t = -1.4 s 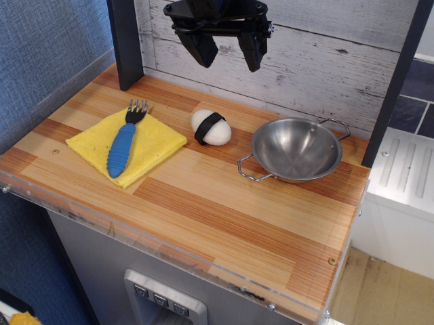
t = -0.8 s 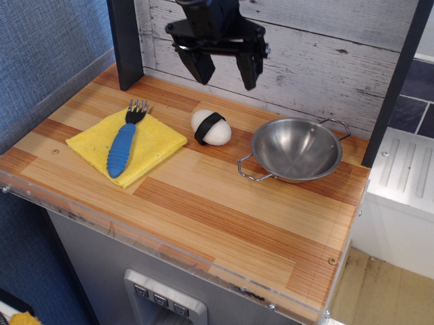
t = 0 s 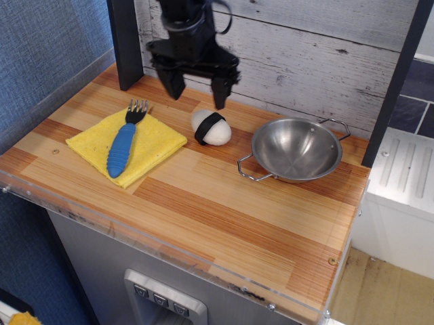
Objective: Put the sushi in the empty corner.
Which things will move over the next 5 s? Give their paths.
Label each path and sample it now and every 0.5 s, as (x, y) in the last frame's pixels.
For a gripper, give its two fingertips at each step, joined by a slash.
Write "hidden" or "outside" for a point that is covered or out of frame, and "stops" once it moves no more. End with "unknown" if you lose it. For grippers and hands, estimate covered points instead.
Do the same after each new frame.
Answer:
white sushi with black band: (212, 128) (212, 128) (220, 125) (221, 123) (216, 125) (218, 110) (247, 93) (276, 113) (269, 168) (278, 214) (288, 242)
black robot gripper: (176, 99)/(220, 108) (168, 115)/(211, 123) (190, 121)/(231, 129) (198, 122)/(231, 129) (198, 125)/(227, 130) (201, 106)/(228, 111) (230, 89)/(257, 93) (258, 108)/(289, 113) (249, 159)/(280, 169) (259, 204)/(289, 214) (269, 232)/(300, 244)

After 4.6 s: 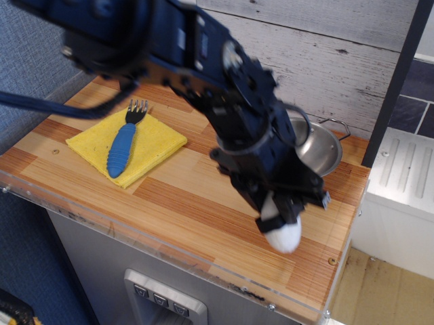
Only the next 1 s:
white sushi with black band: (280, 223) (286, 241) (284, 236)
black robot gripper: (261, 213)/(291, 223) (265, 231)/(301, 245) (255, 226)/(307, 246)

